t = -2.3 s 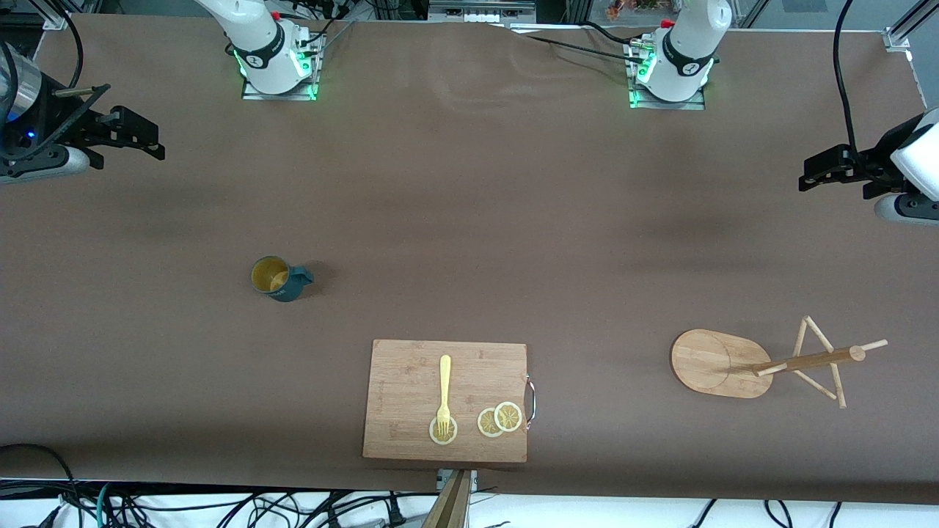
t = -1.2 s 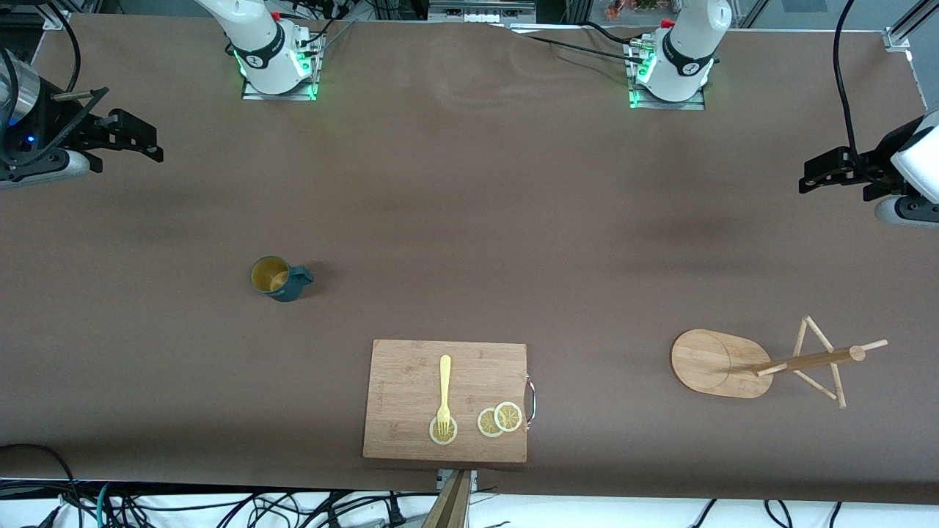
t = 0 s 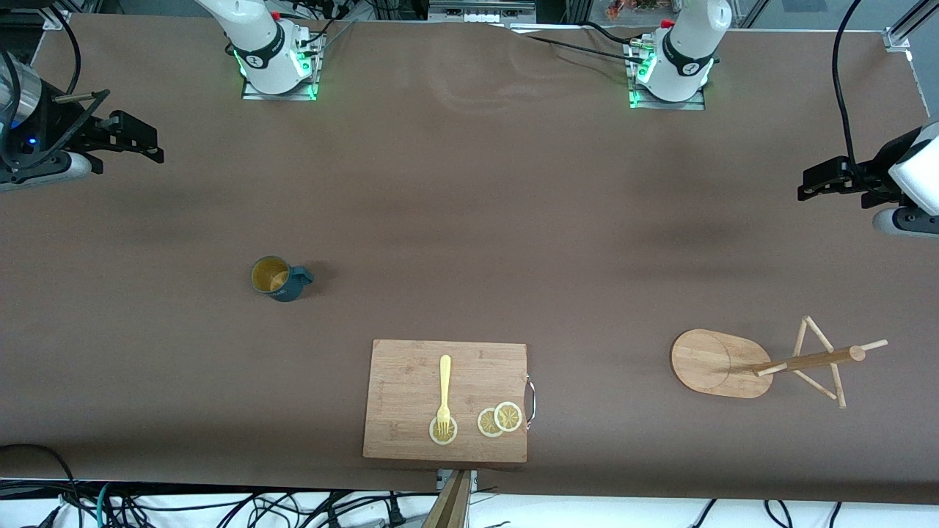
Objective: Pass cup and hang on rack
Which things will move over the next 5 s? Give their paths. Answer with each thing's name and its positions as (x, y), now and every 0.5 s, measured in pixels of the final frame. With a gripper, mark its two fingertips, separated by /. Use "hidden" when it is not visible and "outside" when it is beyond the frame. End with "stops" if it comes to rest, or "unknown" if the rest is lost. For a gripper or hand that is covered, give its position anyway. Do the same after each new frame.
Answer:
teal mug with yellow interior: (280, 279) (280, 279) (280, 279) (280, 279) (280, 279) (312, 275) (382, 261) (480, 233) (530, 214) stops
robot's left gripper: (801, 194)/(859, 201) (800, 194)/(859, 201) (800, 194)/(859, 201) (800, 194)/(859, 201) (800, 194)/(858, 201) (800, 195)/(859, 201) (799, 195)/(857, 201) (796, 196)/(854, 203) (781, 191)/(839, 200) (727, 177)/(774, 202) (692, 166)/(718, 208)
robot's right gripper: (104, 168)/(159, 158) (110, 172)/(164, 162) (181, 239)/(225, 231) (231, 278)/(269, 269) (244, 282)/(267, 277) (270, 285)/(272, 285) (354, 265)/(356, 265) (465, 234)/(467, 234) (515, 211)/(516, 211) (515, 212)/(517, 212) (513, 212)/(524, 212)

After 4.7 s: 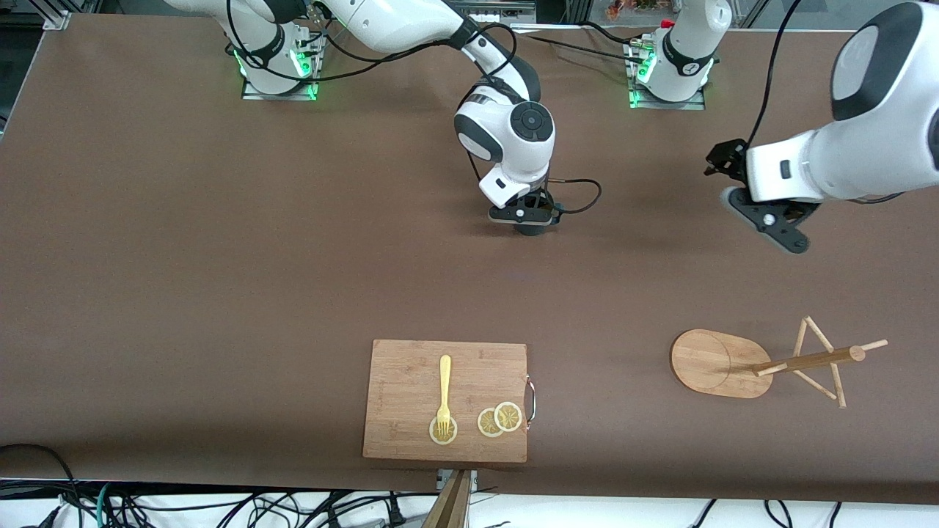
robot's left gripper: (711, 170)/(752, 203) (685, 170)/(707, 213) (655, 186)/(666, 229) (626, 193)/(632, 235) (610, 194)/(614, 235) (588, 203)/(593, 240) (570, 199)/(576, 235) (560, 198)/(567, 233) (554, 197)/(560, 231) (549, 201)/(553, 226) (549, 212)/(551, 220)
robot's right gripper: (515, 212)/(517, 212) (510, 208)/(530, 210) (455, 216)/(501, 223) (316, 237)/(369, 242) (143, 191)/(202, 189) (112, 204)/(166, 205) (111, 206)/(165, 207) (105, 206)/(159, 208) (98, 210)/(151, 209) stops

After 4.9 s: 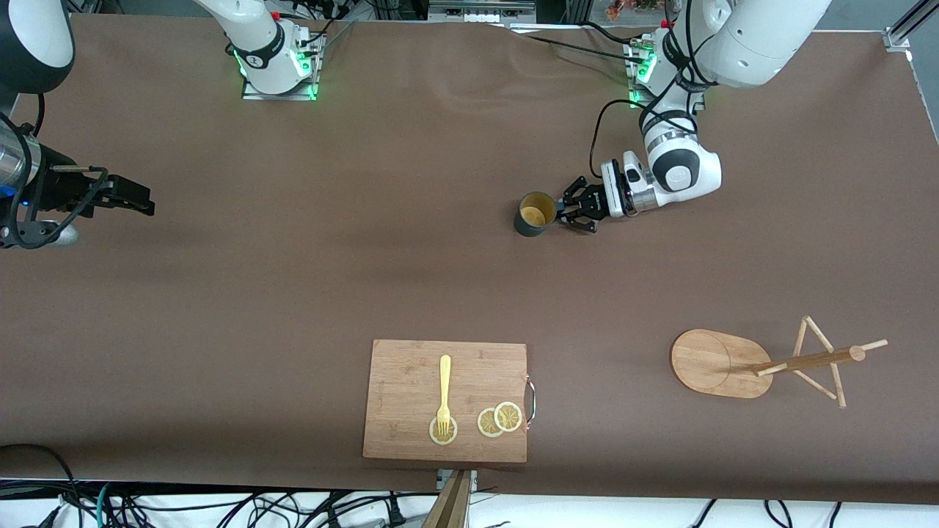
teal mug with yellow interior: (537, 214) (557, 223) (591, 226) (665, 228) (728, 239) (764, 264) (787, 287) (793, 310) (796, 317) (799, 322) (800, 324)
robot's left gripper: (549, 212)/(550, 220) (558, 220)/(560, 228) (599, 209)/(601, 218) (680, 199)/(679, 208) (734, 209)/(730, 214) (770, 229)/(762, 233) (792, 259)/(782, 261) (798, 278)/(787, 280) (802, 288)/(791, 289) (803, 290)/(792, 292) (809, 287)/(782, 291)

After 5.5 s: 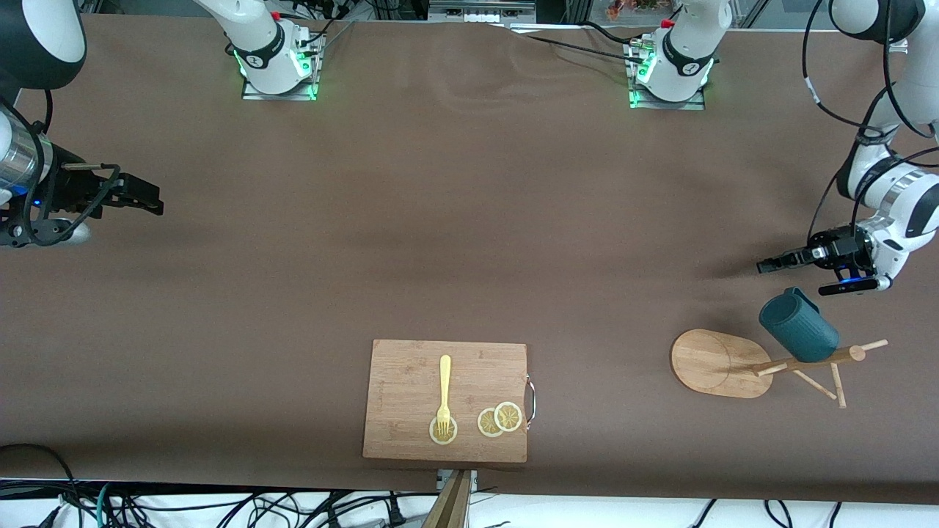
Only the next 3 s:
robot's left gripper: (798, 257)/(760, 266) (792, 197)/(770, 210) (803, 185)/(809, 200) (788, 193)/(823, 203) (809, 214)/(863, 228) (834, 194)/(895, 197) (812, 198)/(871, 201)

